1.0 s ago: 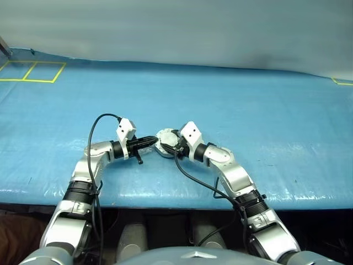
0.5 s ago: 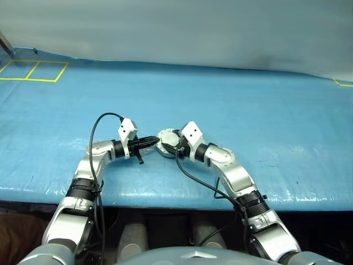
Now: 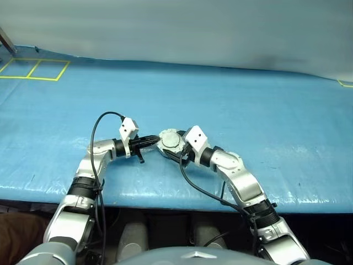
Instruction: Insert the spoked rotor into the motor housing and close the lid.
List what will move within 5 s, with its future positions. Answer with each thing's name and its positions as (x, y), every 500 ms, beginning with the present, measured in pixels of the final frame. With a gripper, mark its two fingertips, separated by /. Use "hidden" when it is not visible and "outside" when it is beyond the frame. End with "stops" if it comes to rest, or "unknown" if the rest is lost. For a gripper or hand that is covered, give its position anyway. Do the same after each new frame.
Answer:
silver motor housing with lid: (170, 143) (170, 143) (170, 142) (170, 142) (170, 142) (169, 142) (168, 142) (188, 135) (191, 112) (182, 109) (175, 114)
left gripper: (160, 137)/(161, 139) (159, 139)/(159, 141) (158, 140)/(158, 141) (157, 140)/(158, 141) (157, 140)/(158, 141) (156, 139)/(157, 140) (155, 138)/(156, 140) (151, 125)/(151, 126) (170, 121)/(168, 126) (169, 111)/(172, 123) (175, 108)/(175, 119)
right gripper: (163, 150)/(176, 131) (180, 148)/(195, 143) (183, 145)/(194, 146) (181, 142)/(188, 146) (179, 139)/(182, 146) (178, 140)/(181, 145) (178, 141)/(180, 145) (199, 132)/(200, 138) (204, 111)/(204, 116) (195, 108)/(196, 114) (189, 113)/(190, 118)

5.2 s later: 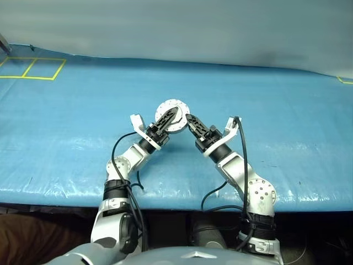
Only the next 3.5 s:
silver motor housing with lid: (173, 116) (170, 117) (167, 118) (150, 116) (131, 116) (125, 118) hidden hidden
left gripper: (178, 107)/(176, 118) (175, 108)/(173, 119) (171, 109)/(170, 120) (156, 108)/(153, 118) (139, 109)/(129, 114) (136, 108)/(128, 113) (140, 105)/(145, 113) (145, 102)/(162, 113)
right gripper: (186, 114)/(187, 120) (186, 113)/(188, 119) (187, 111)/(188, 118) (191, 118)/(197, 122) (191, 131)/(206, 127) (191, 133)/(207, 128) (195, 134)/(211, 127) (200, 135)/(216, 126)

